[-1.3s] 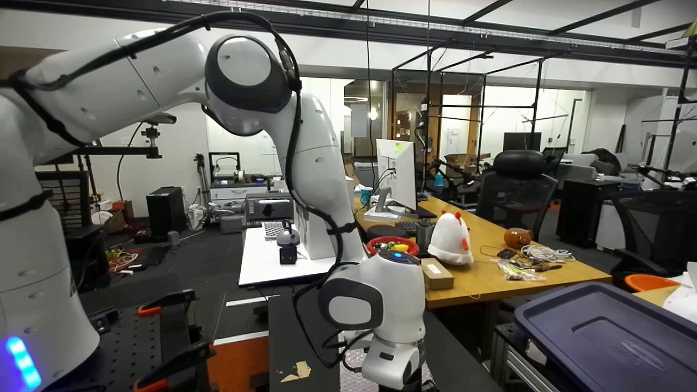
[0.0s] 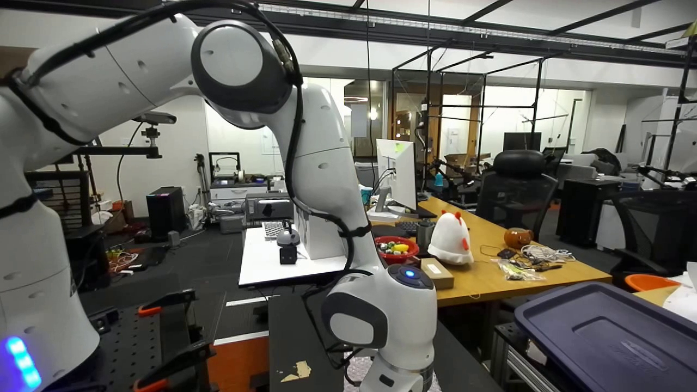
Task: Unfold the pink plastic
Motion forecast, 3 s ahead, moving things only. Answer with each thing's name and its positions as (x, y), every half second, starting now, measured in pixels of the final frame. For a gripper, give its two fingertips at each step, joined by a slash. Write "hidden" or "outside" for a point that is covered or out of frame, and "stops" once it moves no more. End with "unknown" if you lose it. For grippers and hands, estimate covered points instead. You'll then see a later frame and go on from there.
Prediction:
gripper: outside outside outside outside (388, 343)/(404, 316) (359, 296)/(362, 275) (346, 301)/(333, 281)

